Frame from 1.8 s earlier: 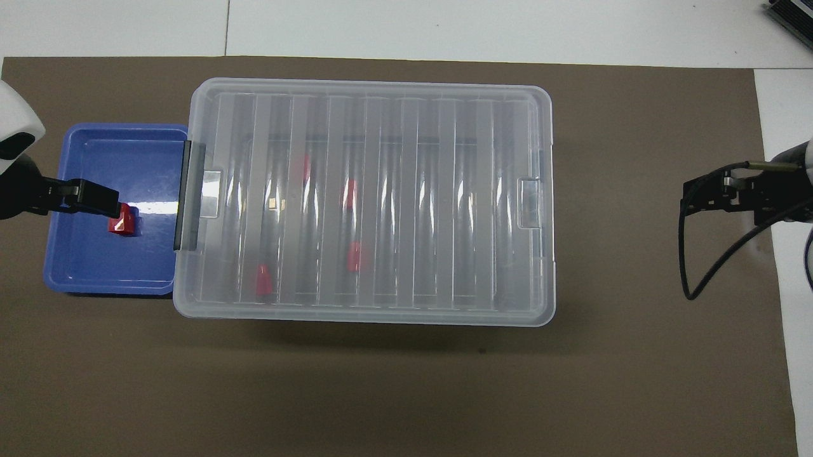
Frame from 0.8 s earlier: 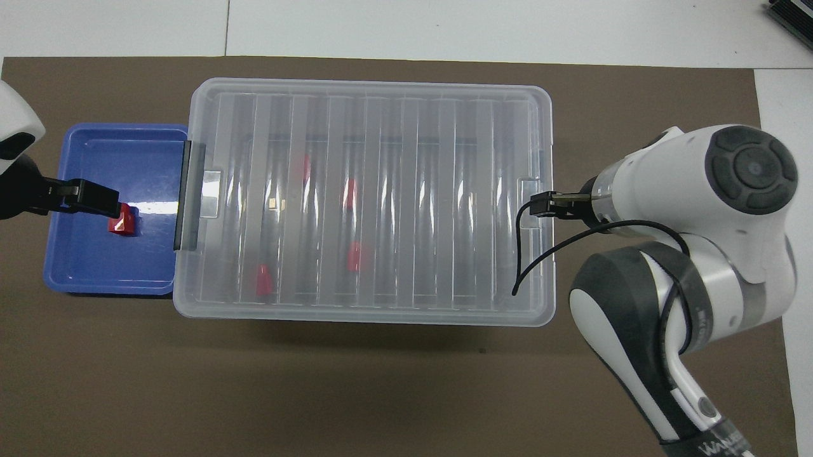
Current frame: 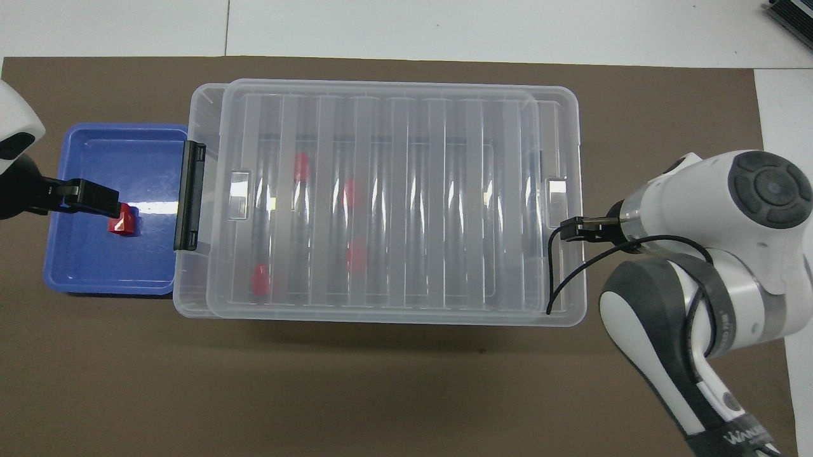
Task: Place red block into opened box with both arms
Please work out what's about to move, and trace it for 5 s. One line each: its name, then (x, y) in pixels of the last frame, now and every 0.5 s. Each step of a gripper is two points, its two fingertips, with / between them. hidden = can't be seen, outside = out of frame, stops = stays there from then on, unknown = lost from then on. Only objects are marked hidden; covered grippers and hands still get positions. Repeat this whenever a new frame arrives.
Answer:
clear plastic lid: (399, 201) (452, 202) (501, 203) (512, 203) stops
red block: (122, 220) (122, 220) (122, 220) (122, 220) (122, 220) (122, 219) (118, 216) (87, 198) (166, 187) (248, 203) (288, 220)
robot's left gripper: (111, 208)/(44, 206) (94, 208)/(26, 209) (66, 199)/(1, 203) (108, 207)/(56, 206) (130, 221)/(83, 220) (139, 225)/(98, 224) (127, 225)/(111, 225) (95, 203)/(74, 205) (192, 188)/(172, 196) (258, 194)/(240, 201) (294, 219)/(278, 225)
robot's right gripper: (620, 237)/(572, 236) (687, 232)/(639, 238) (722, 227)/(675, 236) (729, 227)/(681, 236) (734, 227)/(685, 236) (737, 224)/(681, 226) (735, 229)/(670, 222) (772, 208)/(700, 199) (782, 207)/(710, 197) stops

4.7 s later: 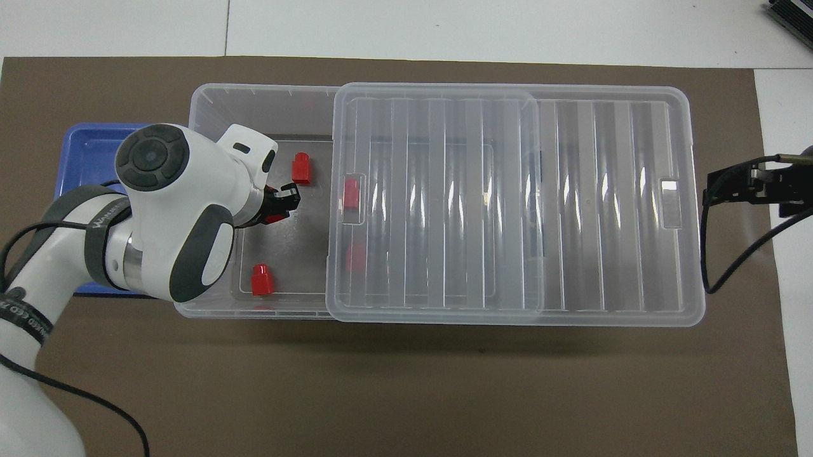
clear plastic lid: (514, 203) (514, 203) (514, 203) (514, 203) (514, 203) (514, 203) (514, 203) (514, 203) (514, 203) (509, 203) (489, 203)
red block: (274, 211) (291, 223) stops
robot's left gripper: (280, 208)/(264, 215) (296, 225)/(280, 230) (298, 228)/(283, 234) (299, 227)/(278, 235) (277, 220)/(249, 230) (133, 212)/(66, 221) (43, 234)/outside (59, 225)/outside stops
robot's right gripper: (780, 208)/(708, 199) (785, 209)/(713, 198) (785, 207)/(713, 197) (785, 206)/(713, 196) (785, 206)/(713, 196) (783, 196)/(727, 186) (762, 187)/(760, 187) (762, 192)/(761, 192) (734, 200)/(734, 200) (702, 201)/(702, 201) (662, 206)/(662, 206)

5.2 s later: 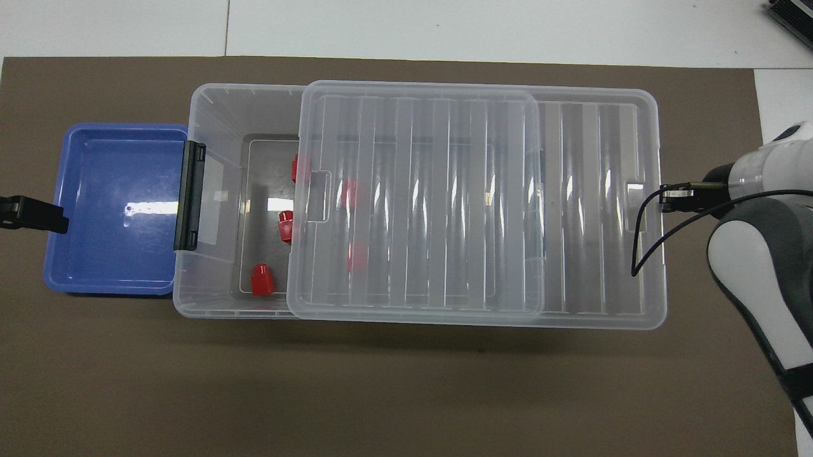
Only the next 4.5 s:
clear plastic lid: (478, 203) (420, 202) (397, 201) (380, 201) stops
robot's right gripper: (644, 207)/(644, 207) (605, 211)/(605, 211) (584, 214)/(584, 214) (566, 216)/(566, 215) (564, 206)/(562, 206) (571, 209)/(535, 205) (680, 208)/(623, 192) (769, 209)/(699, 193) (774, 212)/(703, 198) (763, 217)/(693, 204)

